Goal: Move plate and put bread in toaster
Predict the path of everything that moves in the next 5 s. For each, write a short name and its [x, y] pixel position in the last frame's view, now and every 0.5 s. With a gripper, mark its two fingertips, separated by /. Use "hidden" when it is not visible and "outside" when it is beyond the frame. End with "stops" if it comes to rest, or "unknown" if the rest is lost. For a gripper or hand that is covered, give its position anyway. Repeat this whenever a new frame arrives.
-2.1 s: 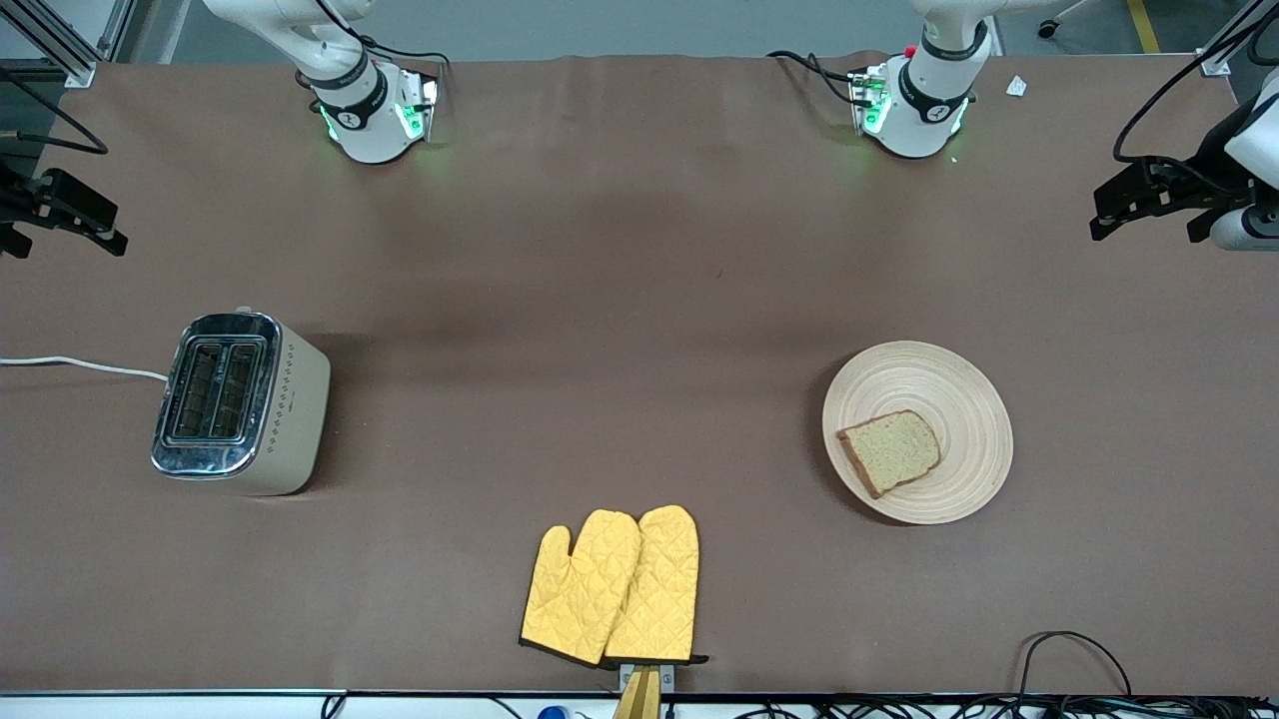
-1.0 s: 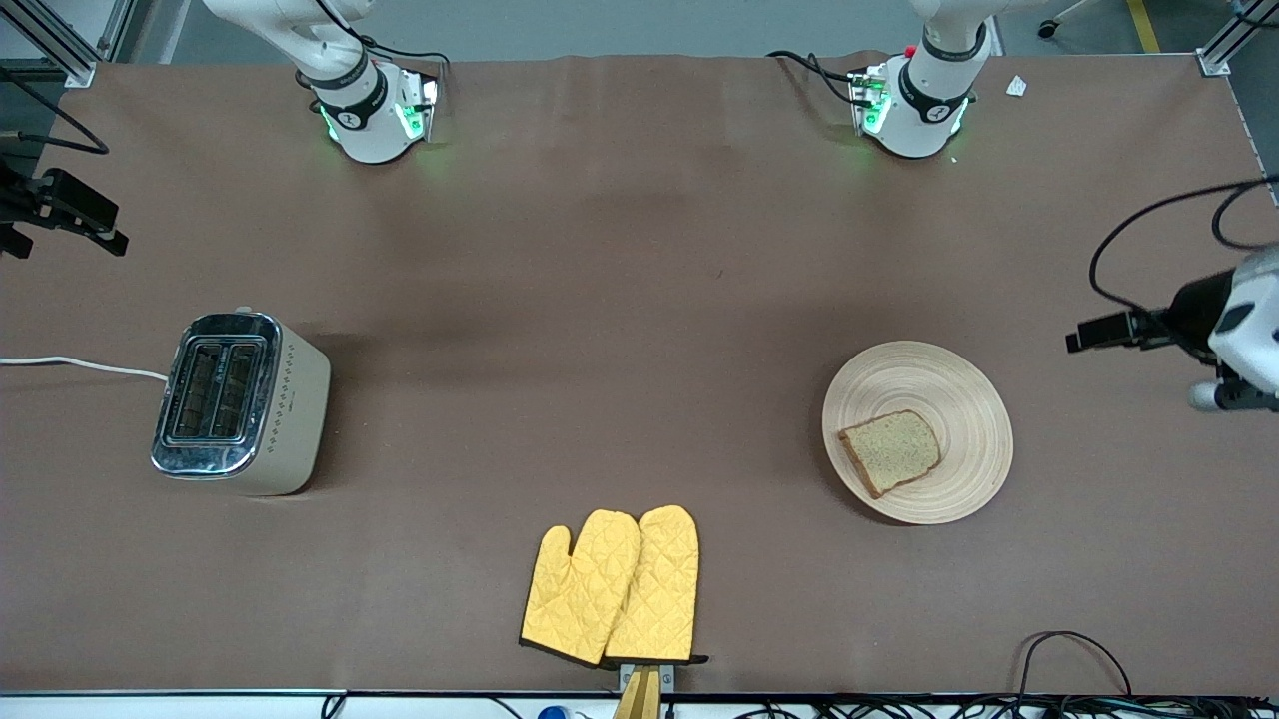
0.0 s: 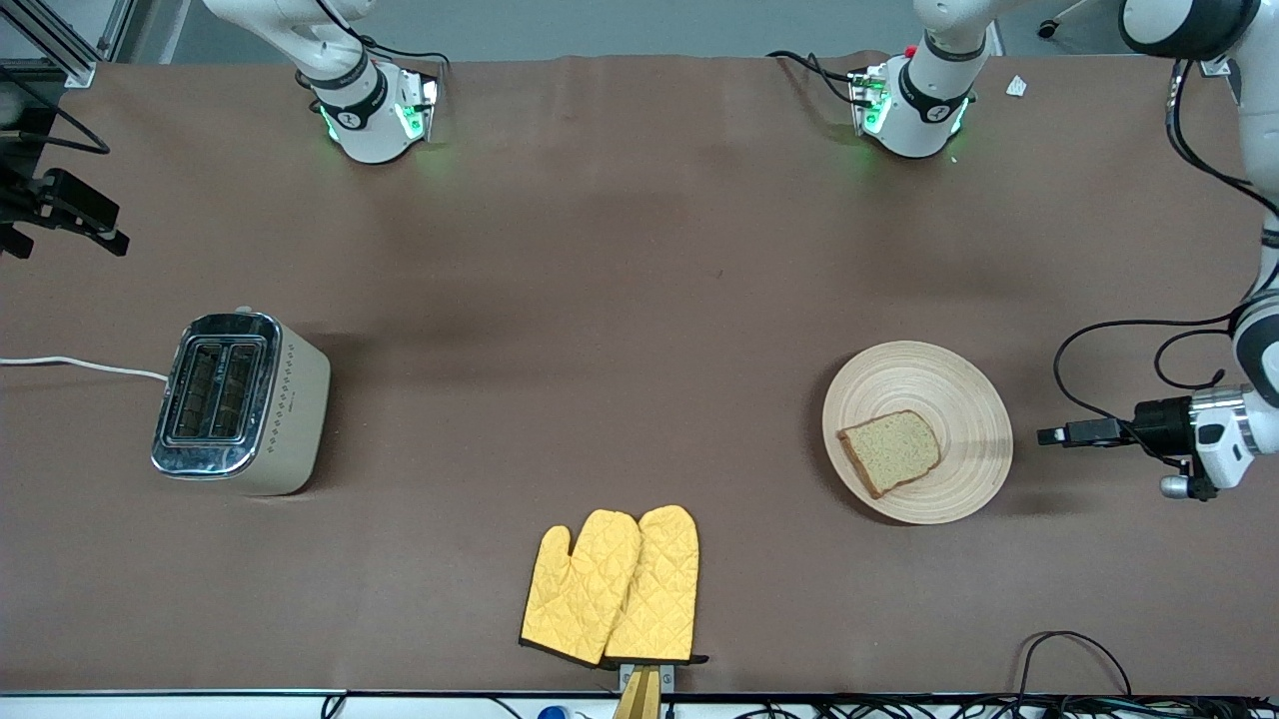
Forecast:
round wooden plate: [917, 431] [911, 430] [905, 429] [895, 427] [815, 422] [704, 413] [622, 396] [605, 389] stops
slice of bread: [889, 451] [883, 449] [877, 447] [868, 445] [787, 437] [675, 427] [596, 409] [582, 401] stops
robot's left gripper: [1040, 440]/[1062, 442] [997, 435]/[1008, 442] [993, 438]/[995, 440] [976, 441]/[978, 444] [914, 443]/[916, 445] [789, 439]/[791, 441] [685, 413]/[688, 416] [676, 415]/[692, 421] [730, 465]/[771, 470] [816, 442]/[872, 437] [972, 386]/[1046, 371]
robot's right gripper: [33, 250]/[122, 248] [34, 251]/[123, 248] [33, 251]/[123, 248] [34, 251]/[123, 248] [34, 251]/[123, 248] [33, 250]/[123, 248] [28, 250]/[118, 249] [33, 249]/[121, 248] [154, 281]/[230, 278] [366, 348]/[435, 349] [483, 404]/[539, 403]

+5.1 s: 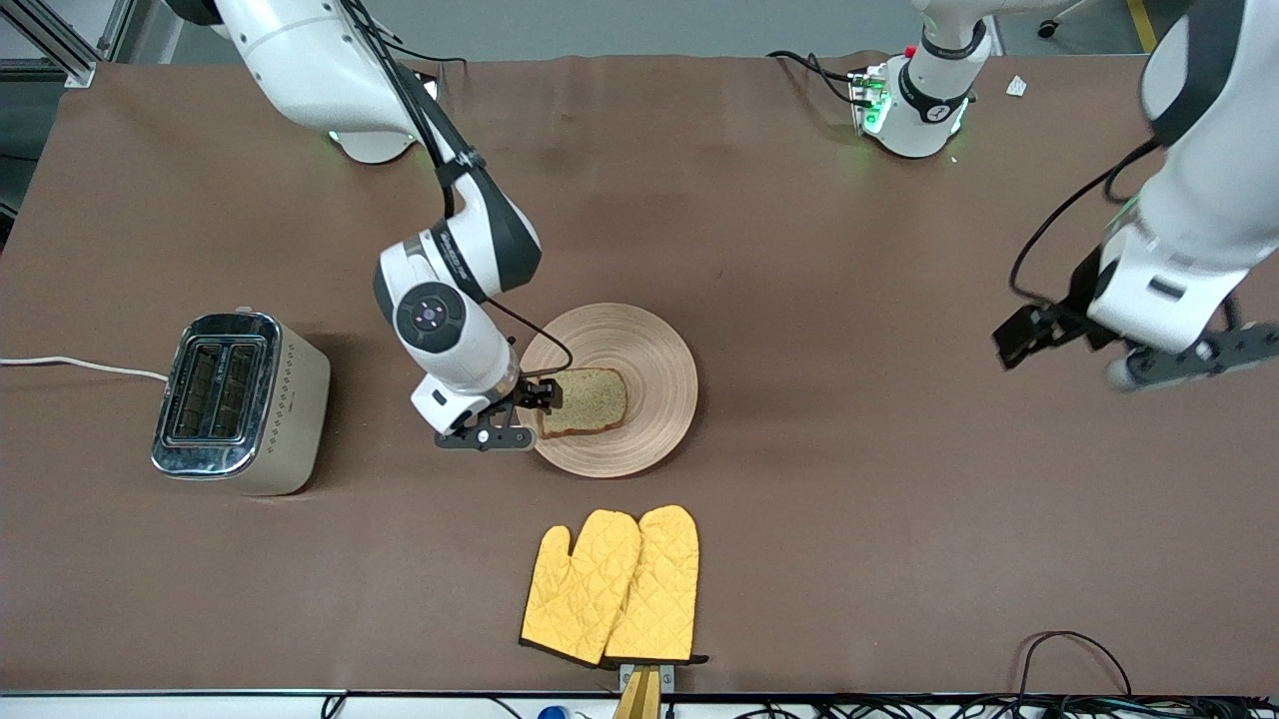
slice of bread: [582, 401] [582, 401] [582, 401] [580, 401] [558, 411] [439, 395] [295, 372] [207, 360] [205, 367] [203, 375] hidden
robot's left gripper: [1007, 359]/[1086, 342] [1072, 257]/[1160, 242] [1060, 245]/[1148, 235] [1064, 224]/[1153, 214] [1051, 224]/[1136, 215] [1056, 227]/[1142, 218] [1057, 228]/[1144, 219] [1058, 231]/[1145, 222] [1060, 233]/[1146, 224] [1074, 234]/[1161, 226] [1079, 235]/[1166, 226]
robot's right gripper: [494, 410]/[546, 409] [520, 408]/[559, 406] [532, 410]/[559, 409] [545, 410]/[549, 410] [531, 407]/[535, 407] [414, 394]/[418, 395] [265, 381]/[270, 381] [160, 383]/[165, 383] [139, 398]/[144, 397] [167, 403]/[172, 403] [198, 400]/[222, 400]

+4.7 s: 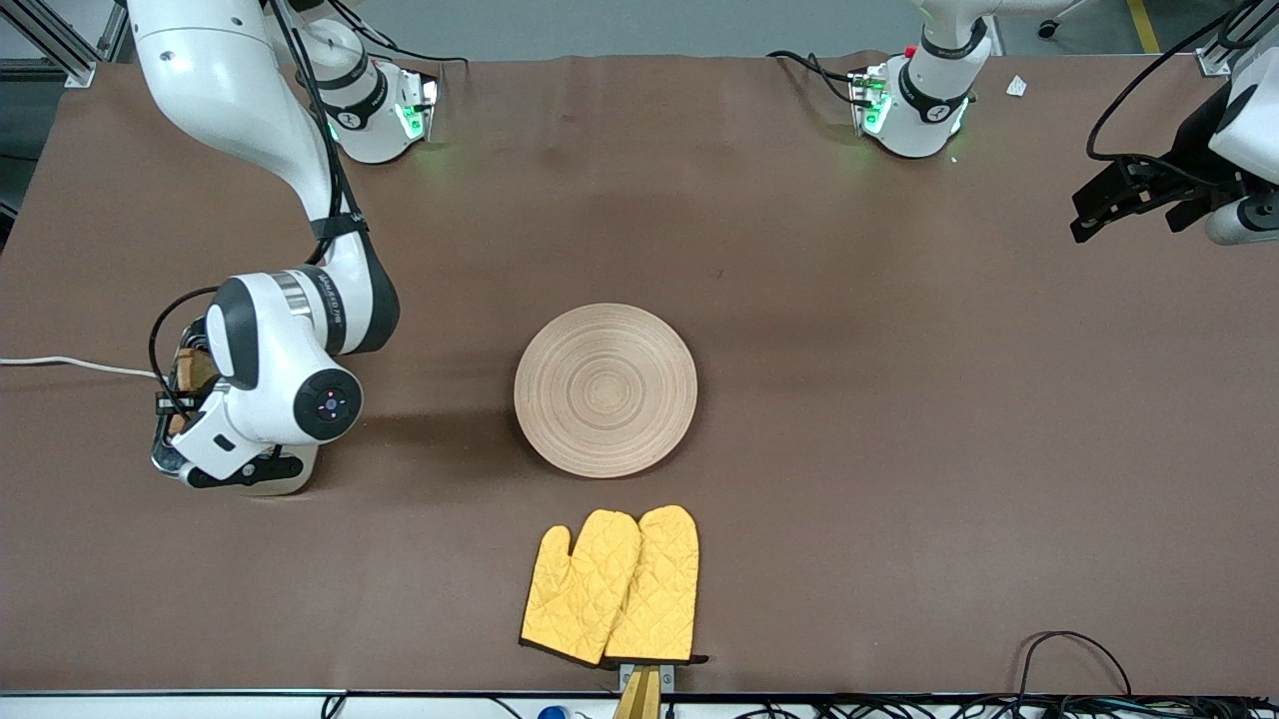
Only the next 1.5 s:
slice of bread: [202, 377] hidden [222, 395] [222, 395]
robot's right gripper: [184, 400]/[189, 400] [201, 398]/[249, 400] [167, 361]/[247, 372] [67, 271]/[150, 280]

